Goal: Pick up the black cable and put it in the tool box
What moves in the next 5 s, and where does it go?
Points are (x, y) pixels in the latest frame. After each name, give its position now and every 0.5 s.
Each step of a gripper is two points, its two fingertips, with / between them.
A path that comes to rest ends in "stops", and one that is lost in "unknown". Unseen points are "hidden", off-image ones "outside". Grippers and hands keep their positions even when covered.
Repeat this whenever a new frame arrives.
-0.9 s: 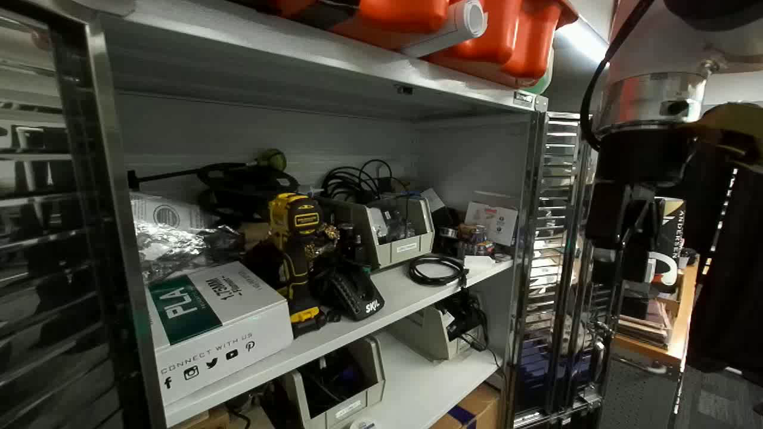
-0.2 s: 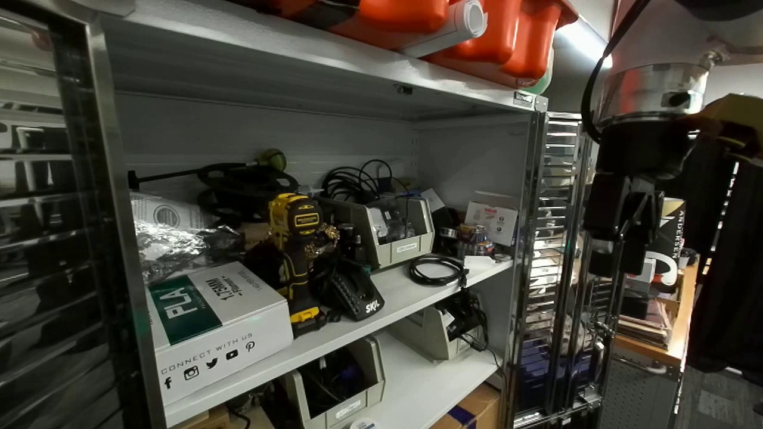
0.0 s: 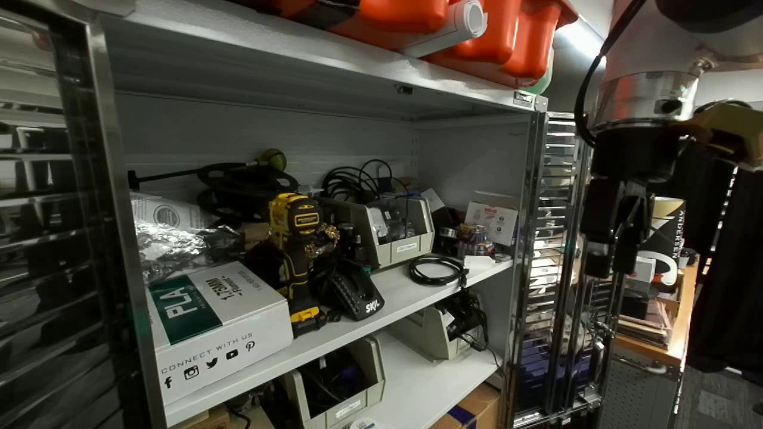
coiled black cable: (438, 271) (438, 271) (438, 271) (438, 271) (438, 271) (438, 271) (439, 272) (441, 273) (448, 279) (462, 274) (450, 251)
gripper: (622, 272)/(597, 277) (572, 286)/(560, 295) (522, 284)/(505, 296) (505, 266)/(481, 274) (488, 271)/(458, 273) (476, 269)/(444, 268) (483, 276)/(450, 278) (473, 277)/(456, 277) (471, 279)/(466, 279) (492, 281)/(487, 282) (484, 237)/(479, 237)

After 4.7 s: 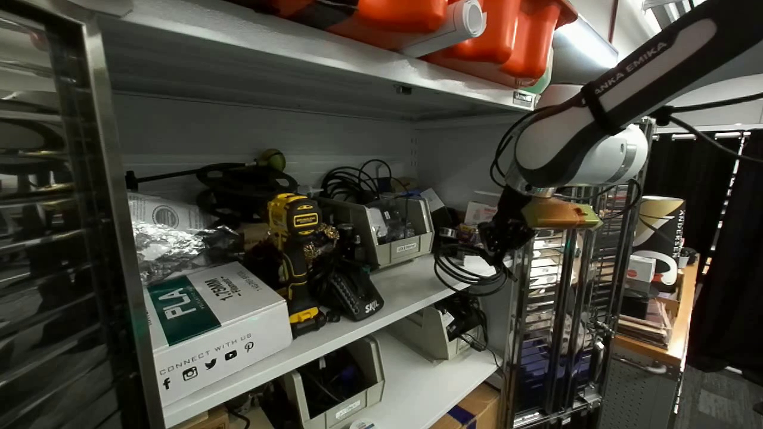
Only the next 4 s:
coiled black cable: (470, 268) (433, 235) (406, 209) (393, 195) (392, 212) (393, 216) stops
gripper: (495, 264)/(490, 264) (466, 226)/(461, 226) (424, 201)/(420, 200) (416, 195)/(412, 195) (408, 211)/(404, 211) (406, 210)/(393, 210) (418, 199)/(392, 197) (476, 239)/(449, 237) (603, 278)/(581, 272)

